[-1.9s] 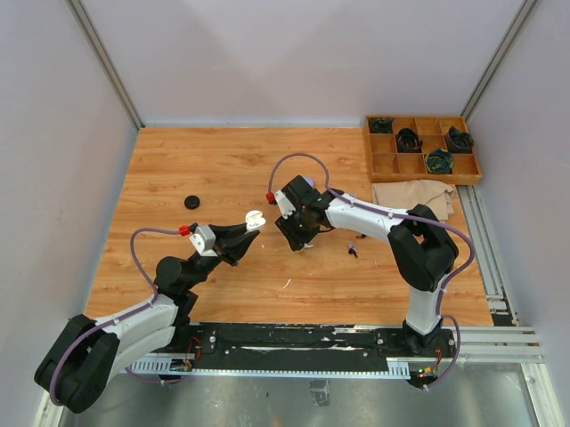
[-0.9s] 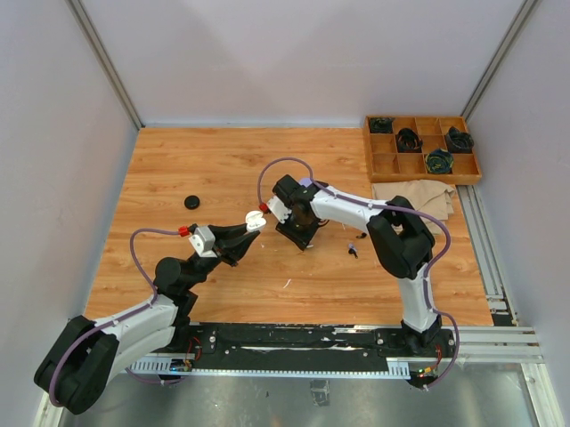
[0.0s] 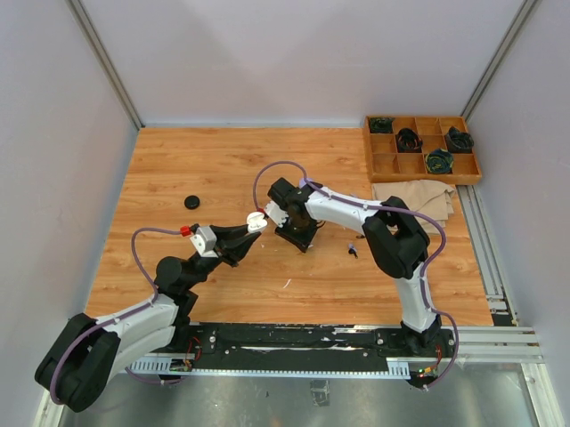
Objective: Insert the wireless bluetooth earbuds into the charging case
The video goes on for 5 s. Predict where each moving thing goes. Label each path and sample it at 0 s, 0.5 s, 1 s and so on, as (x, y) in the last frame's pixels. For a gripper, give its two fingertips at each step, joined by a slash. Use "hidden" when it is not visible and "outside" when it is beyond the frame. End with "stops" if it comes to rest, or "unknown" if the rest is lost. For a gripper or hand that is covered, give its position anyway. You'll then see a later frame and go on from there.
white earbud: (308, 246) (307, 247) hidden (289, 216) (278, 219) (262, 224) (261, 224) stops
robot's right gripper: (303, 251)/(307, 245) (304, 249)/(305, 246) (298, 239)/(301, 236) (291, 224)/(294, 221) (276, 219)/(278, 216) (261, 225)/(263, 222) stops

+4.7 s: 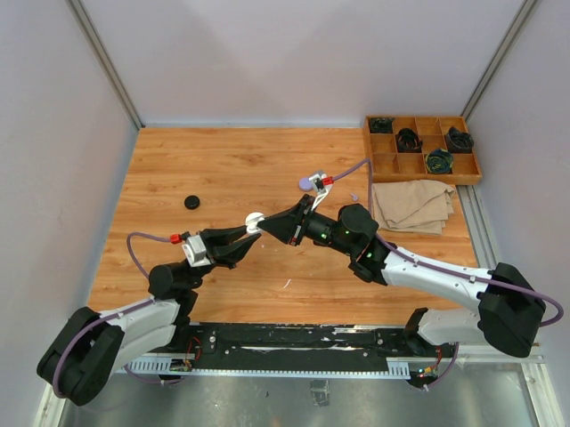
white charging case: (255, 222) (255, 222) (256, 223) (262, 231) (266, 236) (265, 237) (270, 228) (271, 219) (273, 220) (271, 220) (269, 220)
white earbud: (256, 225) (257, 225) (258, 225) (264, 233) (268, 237) hidden hidden hidden hidden hidden hidden
robot's left gripper: (256, 226)/(259, 232) (255, 225)/(259, 232) (255, 226)/(259, 232) (261, 232)/(264, 240) (265, 238)/(267, 246) (264, 236)/(267, 243) (266, 232)/(269, 237) (270, 218)/(274, 220) (271, 225)/(276, 225) (270, 222)/(276, 221) (249, 224)/(264, 221)
robot's right gripper: (258, 223)/(260, 222) (259, 224)/(262, 221) (263, 232)/(270, 223) (271, 238)/(278, 213) (266, 252)/(267, 227) (270, 257)/(268, 232) (281, 241)/(289, 214) (306, 237)/(325, 217) (324, 244)/(345, 228) (329, 236)/(352, 222) (329, 237)/(351, 222)

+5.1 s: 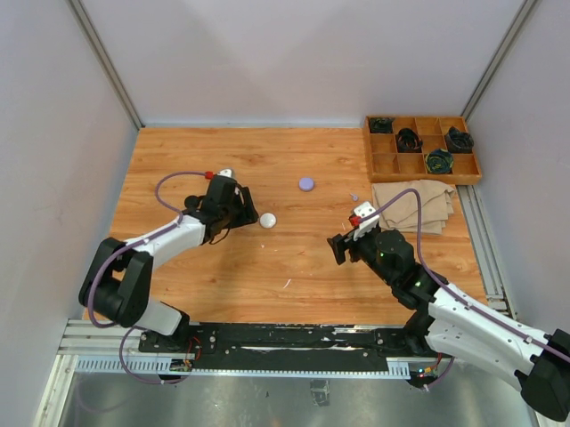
black charging case: (191, 202) hidden (191, 202) (191, 202) (193, 202) (200, 204) (209, 205) hidden (272, 226) (282, 229) (290, 234)
robot's left gripper: (238, 220)/(256, 215) (195, 214)/(223, 202) (175, 202)/(202, 190) (178, 200)/(199, 189) (180, 206)/(197, 197) (186, 205)/(198, 198) (213, 204)/(228, 200) (242, 208)/(258, 211) (263, 210)/(276, 220) (283, 218)/(291, 235) (295, 225)/(300, 244)
robot's right gripper: (329, 237)/(352, 223) (329, 237)/(353, 222) (329, 237)/(353, 222) (329, 237)/(353, 223) (329, 238)/(353, 224) (329, 238)/(352, 224) (325, 241)/(348, 226) (325, 239)/(349, 224) (330, 224)/(352, 213) (315, 224)/(331, 214) (302, 234)/(313, 225)

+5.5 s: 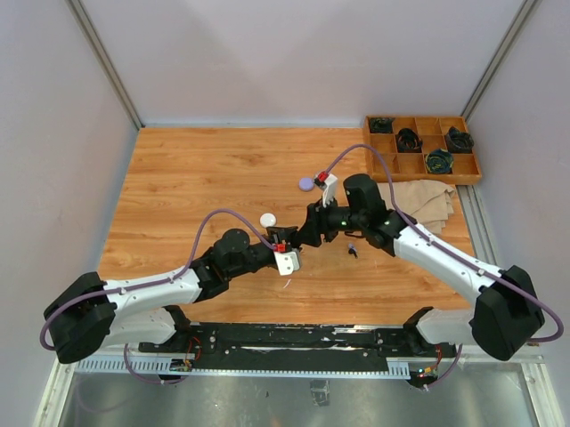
black charging case: (293, 238) (294, 237) (295, 236) (303, 225) (307, 215) (306, 207) (296, 207) (292, 210) (290, 212) (284, 212) (290, 219)
robot's left gripper: (298, 230)/(303, 248) (299, 231)/(303, 249) (297, 226)/(303, 248) (281, 217)/(299, 243) (275, 210)/(296, 228) (284, 212)/(298, 224) (286, 209)/(295, 217) (289, 212)/(293, 216) (286, 215)/(288, 217) (278, 213)/(280, 216) (284, 218)/(288, 223)
robot's right gripper: (294, 239)/(303, 231) (294, 237)/(299, 233) (295, 236)/(298, 233) (305, 224)/(308, 221) (313, 215)/(316, 212) (311, 206)/(314, 204) (301, 206)/(302, 205) (298, 209)/(298, 207) (296, 212)/(296, 210) (300, 212)/(302, 205) (307, 216)/(311, 202)

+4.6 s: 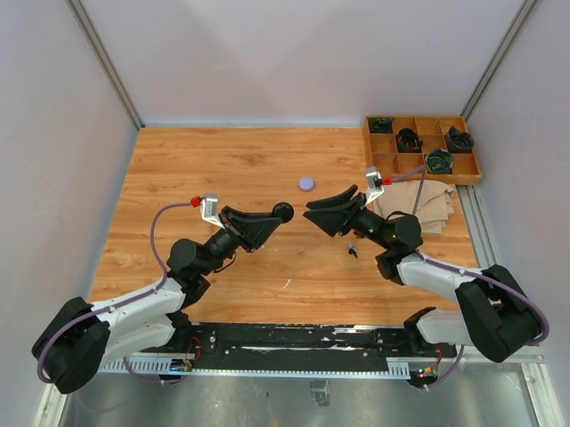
black charging case: (282, 213) (292, 220) (294, 229) (295, 237) (293, 237) (291, 236) stops
robot's left gripper: (278, 215)/(280, 218) (285, 220)/(289, 225) (288, 228)/(291, 234) (291, 235)/(293, 242) (292, 234)/(294, 243) (289, 234)/(293, 249) (291, 232)/(294, 245) (292, 233)/(294, 244) stops
robot's right gripper: (305, 211)/(307, 203) (308, 217)/(312, 201) (302, 238)/(303, 222) (296, 240)/(296, 232) (297, 237)/(297, 232) (295, 232)/(296, 227) (291, 234)/(291, 228) stops

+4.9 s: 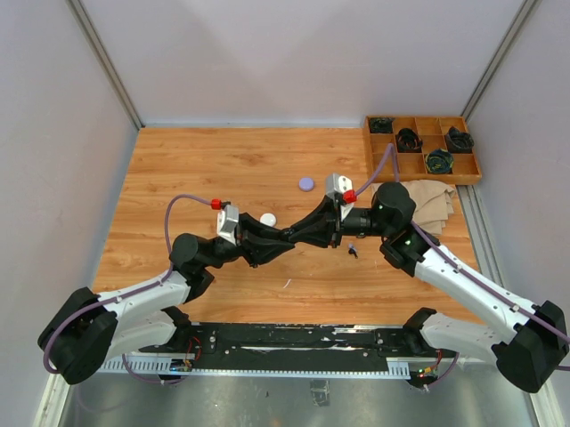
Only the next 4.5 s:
black charging case: (288, 236) (285, 242) (286, 244) (286, 245) (285, 246) (280, 246) stops
robot's left gripper: (293, 236)/(294, 243) (289, 242)/(290, 249) (288, 243)/(289, 251) (289, 250)/(290, 258) (287, 247)/(288, 255) (280, 247)/(283, 255) stops
robot's right gripper: (290, 235)/(290, 229) (289, 243)/(289, 231) (290, 247)/(291, 227) (292, 242)/(296, 221) (295, 236)/(301, 215) (322, 243)/(336, 228) (352, 239)/(367, 234) (361, 235)/(373, 234) (358, 234)/(368, 234) (352, 229)/(362, 229)

